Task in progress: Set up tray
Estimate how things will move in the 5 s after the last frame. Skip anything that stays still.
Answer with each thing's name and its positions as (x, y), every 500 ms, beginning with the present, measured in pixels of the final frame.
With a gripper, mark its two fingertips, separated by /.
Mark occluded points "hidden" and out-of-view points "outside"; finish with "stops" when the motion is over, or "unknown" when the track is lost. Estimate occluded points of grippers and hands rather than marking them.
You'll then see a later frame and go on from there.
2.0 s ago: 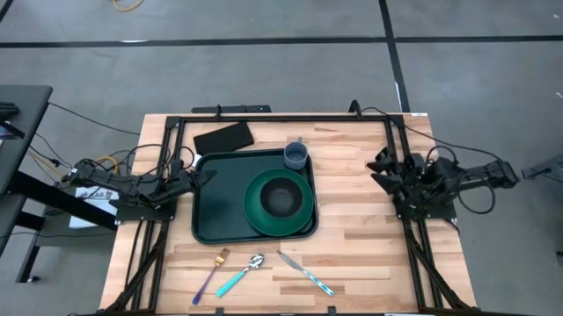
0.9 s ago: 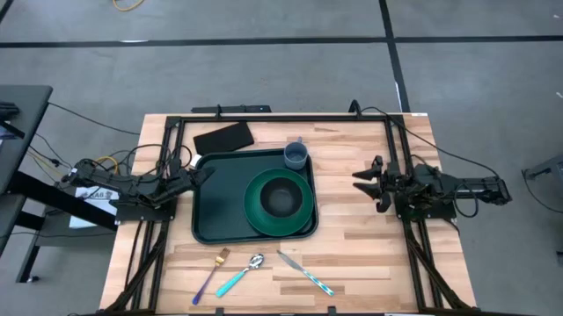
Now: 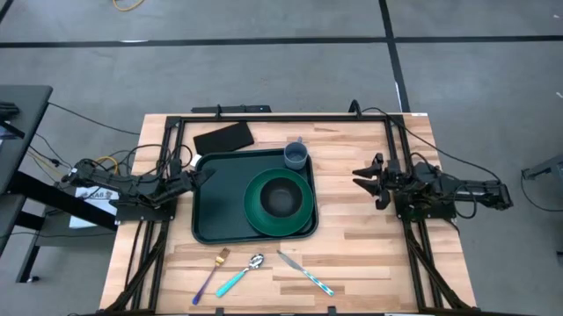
robot's left gripper: (215, 170)/(215, 169) (215, 170)/(215, 169) (210, 163)/(209, 165) (208, 141)/(212, 145) (241, 128)/(245, 130) (245, 134)/(248, 137) (245, 130)/(249, 136) (244, 140)/(248, 146) (246, 139)/(250, 145) (245, 144)/(245, 144) (241, 143)/(241, 143)

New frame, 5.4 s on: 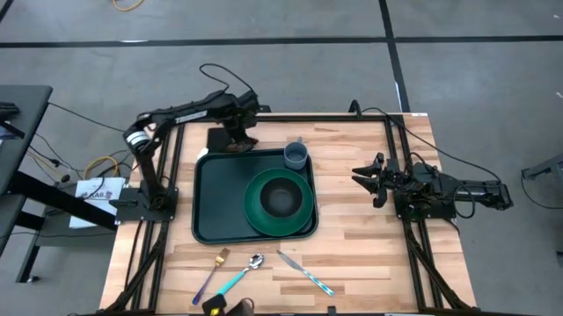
black cloth napkin: (228, 140) (221, 160) (213, 179) (212, 195) (210, 196) (210, 196) (213, 200) (213, 197) (210, 190) (207, 183) (217, 187)
robot's left gripper: (240, 141)/(241, 141) (226, 165)/(226, 165) (212, 184)/(212, 184) (213, 207)/(213, 207) (209, 221)/(209, 221) (211, 215)/(211, 215) (220, 225)/(220, 225) (232, 210)/(232, 210) (233, 183)/(233, 183) (224, 167)/(224, 167) (235, 163)/(235, 163)

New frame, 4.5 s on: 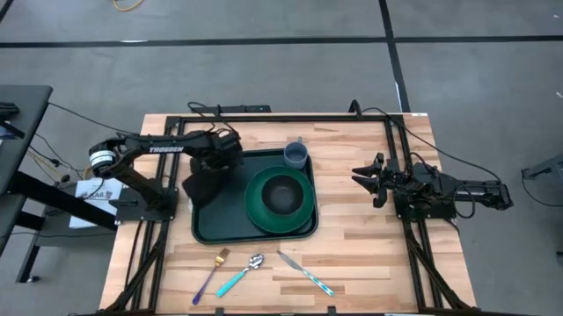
black cloth napkin: (207, 183) (217, 187) (222, 191) (221, 193) stops
robot's left gripper: (224, 167)/(224, 167) (235, 163)/(235, 163) (235, 173)/(235, 173) (225, 170)/(225, 170) (225, 176)/(225, 176) (227, 174)/(229, 173) (228, 174)/(233, 173) (236, 166)/(241, 166) (239, 160)/(243, 162) (224, 172)/(225, 176) (218, 183)/(219, 188)

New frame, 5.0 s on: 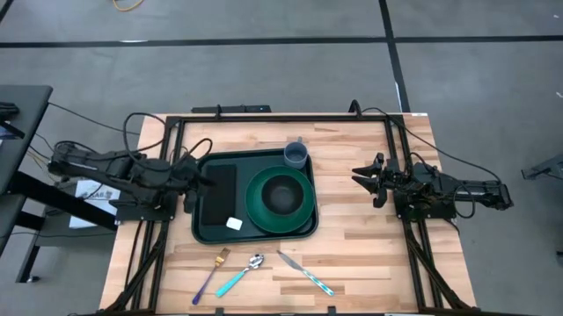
robot's left gripper: (218, 183)/(219, 188) (220, 191)/(221, 196) (223, 205)/(224, 210) (222, 205)/(224, 209) (216, 213)/(219, 217) (209, 245)/(212, 250) (203, 272)/(207, 276) (209, 271)/(213, 275) (211, 273)/(216, 277) (211, 273)/(214, 275) (214, 270)/(214, 270)

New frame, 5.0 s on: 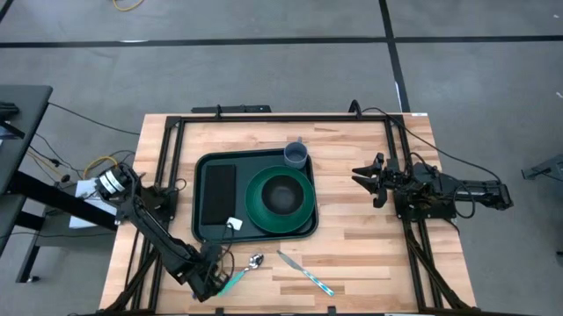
black cloth napkin: (219, 195) (220, 184) (221, 176) stops
purple and gold fork: (209, 271) hidden hidden hidden hidden hidden (212, 174) stops
dark green tray: (254, 196) (253, 188) (252, 183) stops
robot's left gripper: (214, 270)/(214, 270) (211, 238)/(211, 238) (207, 200)/(207, 200) (211, 180)/(211, 180) (208, 169)/(208, 169) (212, 167)/(212, 167) (214, 168)/(214, 168) (213, 168)/(216, 169) (215, 169)/(219, 170) (216, 162)/(220, 163) (221, 159)/(224, 160)

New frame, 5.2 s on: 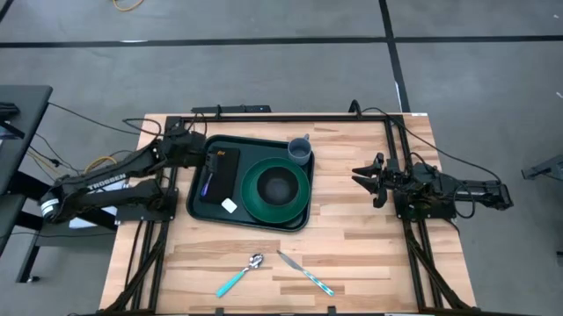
teal-handled spoon: (240, 275) (240, 275) (240, 275) (240, 275) (240, 275) (240, 275) (240, 275) (240, 273) (236, 267) (233, 261) (230, 255)
robot's left gripper: (224, 155)/(226, 156) (227, 162)/(229, 164) (228, 193)/(229, 196) (233, 241)/(233, 245) (237, 258)/(239, 263) (240, 268)/(243, 273) (235, 275)/(238, 280) (237, 275)/(240, 280) (236, 274)/(238, 278) (237, 274)/(238, 275) (233, 246)/(234, 247)

